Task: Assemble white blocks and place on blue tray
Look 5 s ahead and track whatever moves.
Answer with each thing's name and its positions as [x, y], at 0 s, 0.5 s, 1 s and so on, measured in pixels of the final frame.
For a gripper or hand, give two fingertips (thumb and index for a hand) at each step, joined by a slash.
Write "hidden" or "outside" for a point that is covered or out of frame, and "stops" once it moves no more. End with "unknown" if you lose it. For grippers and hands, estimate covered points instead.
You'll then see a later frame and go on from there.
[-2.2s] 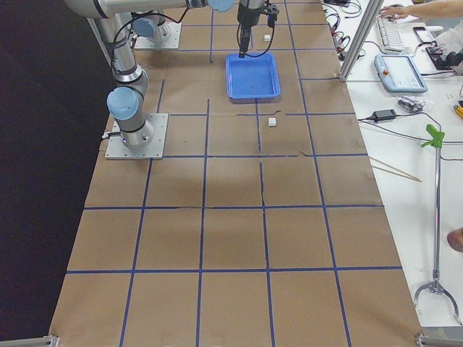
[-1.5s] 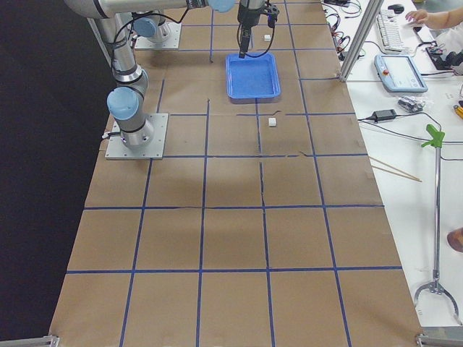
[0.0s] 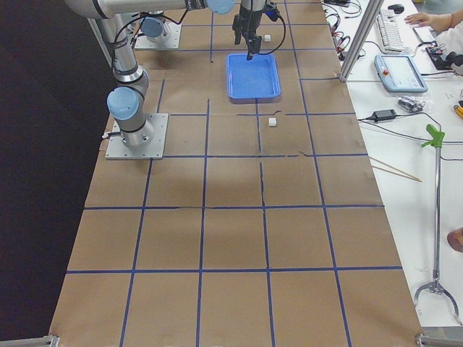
white block: [267, 38] hidden hidden hidden [268, 37] [267, 41] [263, 50] [259, 59] [252, 70] [249, 73] [248, 75]
robot's left gripper: outside/[262, 8] [271, 17]/[272, 25] [267, 29]/[268, 37] [266, 34]/[267, 41] [268, 35]/[268, 39] [269, 33]/[268, 36] [267, 42]/[262, 44] [262, 56]/[256, 57] [254, 70]/[248, 70] [252, 73]/[245, 73] [251, 75]/[245, 75]
robot's right gripper: [238, 45]/[249, 60] [253, 62]/[275, 68] [264, 76]/[287, 77] [272, 96]/[293, 97] [268, 112]/[288, 110] [263, 122]/[281, 119] [263, 122]/[281, 120] [263, 121]/[281, 120] [264, 122]/[279, 120] [267, 121]/[277, 121] [269, 121]/[276, 120]

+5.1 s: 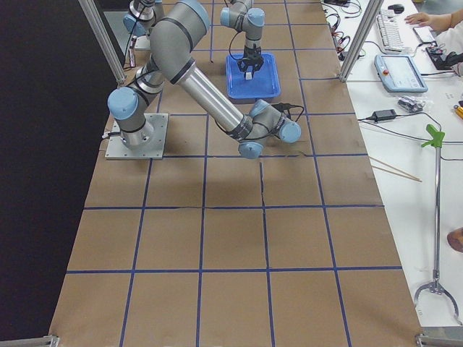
human hand: [410, 22]/[404, 20] [410, 22]/[404, 20] [411, 23]/[406, 20] [413, 27]/[407, 26] [414, 31]/[408, 31] [413, 30]/[407, 29] [413, 29]/[407, 28] stops
robot's left gripper: [251, 75]/[245, 75] [257, 65]/[241, 66] [251, 31]/[234, 33] [244, 4]/[230, 9] outside outside stops
robot's right gripper: [270, 120]/[277, 120] [272, 111]/[279, 111] [262, 99]/[269, 98] [257, 84]/[264, 84] [252, 77]/[258, 77] [248, 79]/[254, 79] [246, 80]/[252, 79] stops

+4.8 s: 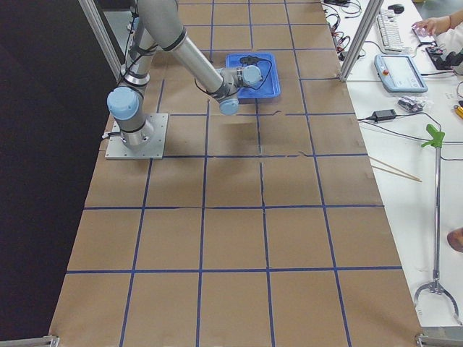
human hand: [417, 29]/[412, 27] [416, 29]/[410, 27] [414, 28]/[407, 27] [413, 25]/[406, 23] [411, 22]/[405, 20] [412, 22]/[406, 19] [414, 25]/[408, 21] [415, 26]/[410, 22] stops
robot's right gripper: [244, 79]/[250, 79] [245, 79]/[251, 79] [245, 79]/[251, 79] [245, 79]/[251, 79] [243, 79]/[252, 79] [243, 79]/[254, 79] [245, 76]/[261, 78] [248, 71]/[264, 78] [254, 67]/[266, 79] [252, 63]/[259, 78] [243, 53]/[243, 68]

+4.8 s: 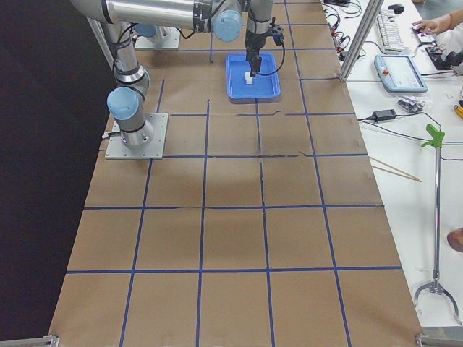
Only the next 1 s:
robot's right gripper: [247, 60]/[251, 75] [241, 46]/[239, 60] [245, 42]/[244, 56]

